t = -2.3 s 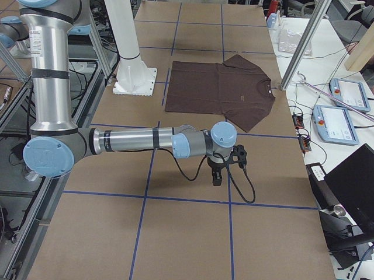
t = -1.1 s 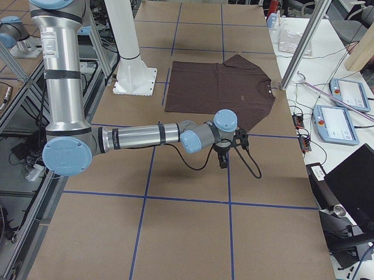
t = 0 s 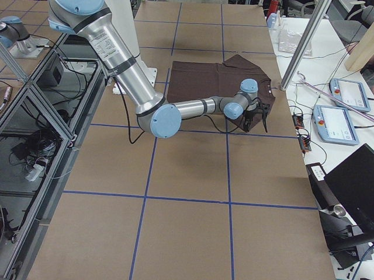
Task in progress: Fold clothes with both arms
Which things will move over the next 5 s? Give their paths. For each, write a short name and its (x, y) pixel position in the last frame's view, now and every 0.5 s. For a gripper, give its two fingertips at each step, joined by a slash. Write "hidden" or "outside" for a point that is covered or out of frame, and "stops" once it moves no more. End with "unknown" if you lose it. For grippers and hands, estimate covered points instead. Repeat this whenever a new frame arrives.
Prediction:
robot's left gripper: outside outside outside outside outside outside outside/(211, 1) (217, 17)/(216, 20) (223, 37)/(225, 42) (232, 45)/(234, 50) (235, 50)/(237, 54)
robot's right gripper: (250, 121)/(247, 131) (250, 125)/(247, 133) (248, 129)/(247, 132) (246, 120)/(246, 120) (245, 104)/(245, 104) (246, 101)/(246, 101) (251, 98)/(250, 103) (244, 94)/(240, 105) (233, 95)/(229, 108) (229, 98)/(225, 111) (229, 99)/(224, 112)

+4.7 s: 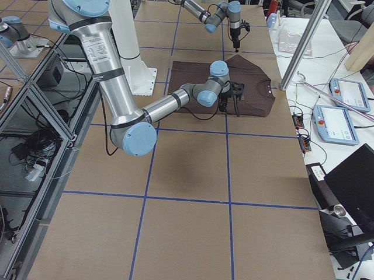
robot's left gripper: (233, 47)/(235, 52) (235, 51)/(237, 55) (235, 54)/(237, 57) (236, 56)/(237, 57) (240, 57)/(240, 57) (239, 63)/(240, 64) (237, 67)/(237, 67) (240, 67)/(240, 67) (239, 66)/(241, 68) (228, 60)/(231, 62) (219, 54)/(222, 55)
robot's right gripper: (229, 98)/(225, 111) (229, 99)/(224, 112) (229, 99)/(224, 112) (228, 99)/(224, 112) (227, 100)/(223, 112) (226, 100)/(222, 113) (226, 100)/(222, 113) (225, 98)/(221, 111) (224, 94)/(220, 107) (204, 89)/(198, 101) (180, 97)/(173, 107)

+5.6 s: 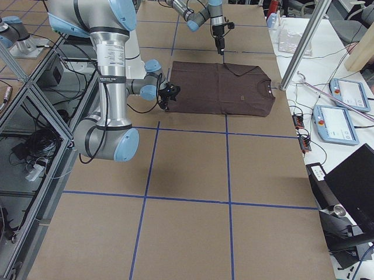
robot's left gripper: (219, 54)/(221, 56) (219, 55)/(221, 56) (218, 55)/(221, 56) (218, 55)/(221, 56) (218, 55)/(221, 56) (218, 55)/(221, 57) (218, 55)/(221, 56) (202, 57)/(205, 58) (177, 57)/(179, 59) (168, 61)/(169, 63) (171, 60)/(172, 63)
robot's right gripper: (174, 101)/(168, 110) (172, 104)/(165, 111) (169, 105)/(164, 111) (168, 106)/(163, 112) (167, 107)/(162, 113) (166, 109)/(164, 111) (167, 108)/(167, 108) (167, 103)/(167, 104) stops

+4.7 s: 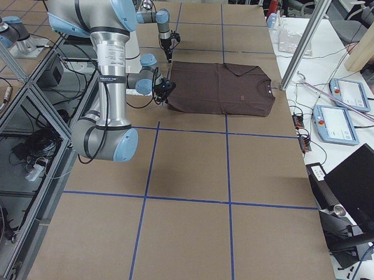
dark brown T-shirt: (220, 89) (220, 89) (220, 89) (218, 89) (213, 89) (207, 89) (209, 89) (217, 91) (226, 93) stops
robot's left gripper: (168, 61)/(169, 63) (172, 60)/(173, 63) (174, 62)/(174, 63) (174, 63)/(174, 63) (174, 60)/(174, 60) (166, 53)/(166, 53) (173, 48)/(173, 48) (209, 54)/(209, 54) (235, 57)/(235, 57) (243, 61)/(243, 61) (244, 62)/(245, 63)
robot's right gripper: (167, 103)/(166, 103) (167, 103)/(166, 103) (167, 103)/(166, 104) (166, 104)/(166, 104) (166, 102)/(165, 103) (152, 94)/(152, 94) (164, 90)/(164, 90) (203, 99)/(203, 99) (236, 109)/(236, 110) (243, 113)/(243, 113) (243, 109)/(242, 109)

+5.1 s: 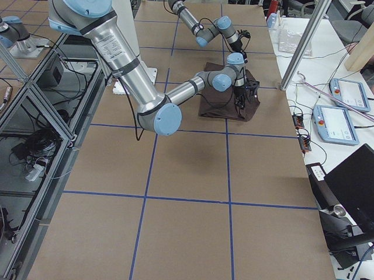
dark brown T-shirt: (228, 93) (228, 93) (228, 93) (228, 93) (228, 93) (224, 94) (221, 95) (215, 96) (197, 99) (182, 101) (182, 101)
robot's left gripper: (244, 62)/(246, 63) (239, 58)/(241, 59) (238, 58)/(239, 59) (238, 58)/(239, 59) (237, 58)/(239, 59) (237, 58)/(239, 59) (237, 58)/(238, 59) (235, 55)/(236, 56) (220, 54)/(221, 55) (200, 61)/(203, 62) (192, 68)/(195, 70)
robot's right gripper: (242, 107)/(241, 108) (221, 105)/(217, 110) (211, 107)/(205, 113) (206, 109)/(200, 115) (202, 111)/(196, 116) (199, 113)/(199, 114) (197, 110)/(197, 110) (171, 101)/(171, 101) (137, 90)/(136, 91) (156, 85)/(147, 93) (177, 83)/(166, 92)

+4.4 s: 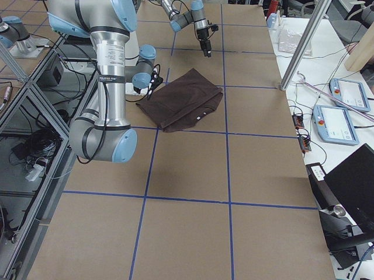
dark brown T-shirt: (182, 101) (182, 101) (188, 99) (196, 95) (204, 91) (211, 89) (216, 88) stops
robot's left gripper: (203, 58)/(207, 59) (193, 67)/(196, 70) (191, 69)/(193, 72) (193, 70)/(193, 70) (213, 63)/(213, 63) (242, 64)/(242, 65) (241, 59)/(243, 60) (227, 48)/(229, 48) stops
robot's right gripper: (149, 86)/(142, 93) (175, 83)/(165, 92) (178, 83)/(168, 92) (178, 83)/(168, 92) (179, 81)/(169, 90) (184, 80)/(173, 90) (192, 79)/(183, 89) (189, 84)/(184, 94) (180, 89)/(179, 98) (178, 98)/(178, 106) (179, 98)/(180, 108)

